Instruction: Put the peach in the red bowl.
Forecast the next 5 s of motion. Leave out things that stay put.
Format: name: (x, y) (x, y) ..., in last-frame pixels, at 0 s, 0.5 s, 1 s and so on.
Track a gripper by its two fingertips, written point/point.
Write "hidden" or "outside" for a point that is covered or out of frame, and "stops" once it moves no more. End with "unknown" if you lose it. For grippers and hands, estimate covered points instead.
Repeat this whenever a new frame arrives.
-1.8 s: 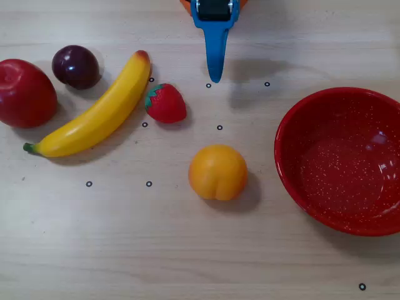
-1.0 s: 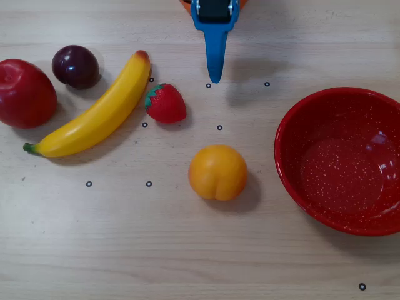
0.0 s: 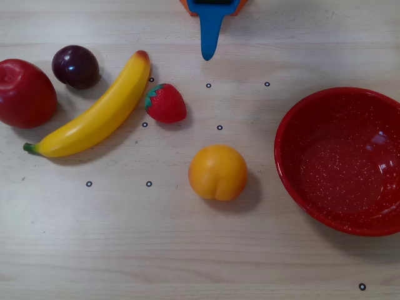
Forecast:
blue robot gripper: (207, 59)/(208, 59) (205, 132)/(208, 108) (207, 189)/(210, 139) (211, 217)/(214, 146) (220, 234)/(219, 151) (236, 242)/(229, 155) (235, 244)/(228, 155) (231, 244)/(226, 155) (225, 239)/(223, 155) (219, 230)/(220, 155) (214, 222)/(217, 155)

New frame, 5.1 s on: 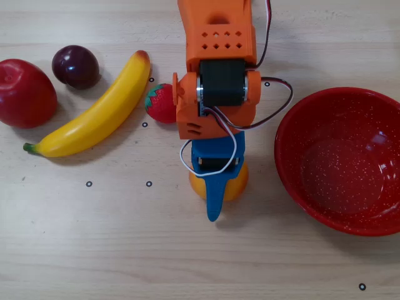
yellow-orange peach: (219, 174) (219, 177) (219, 178) (218, 174) (218, 148) (221, 95) (358, 65) (346, 125) (343, 164) (352, 185) (356, 193)
blue robot gripper: (212, 220)/(216, 155) (213, 218)/(216, 157) (214, 216)/(216, 157) (213, 212)/(216, 154) (212, 187)/(215, 130) (212, 137)/(216, 79) (379, 103)/(325, 59) (361, 163)/(319, 115) (383, 191)/(327, 137) (302, 104)/(277, 50) (257, 74)/(247, 32)

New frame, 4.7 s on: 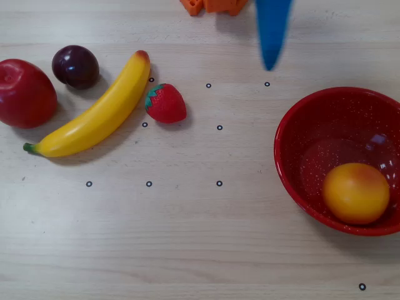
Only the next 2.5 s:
blue robot gripper: (269, 69)/(256, 16) (249, 76)/(241, 43) (229, 83)/(227, 70) (216, 85)/(216, 81) (216, 81)/(216, 78) (212, 82)/(212, 79)

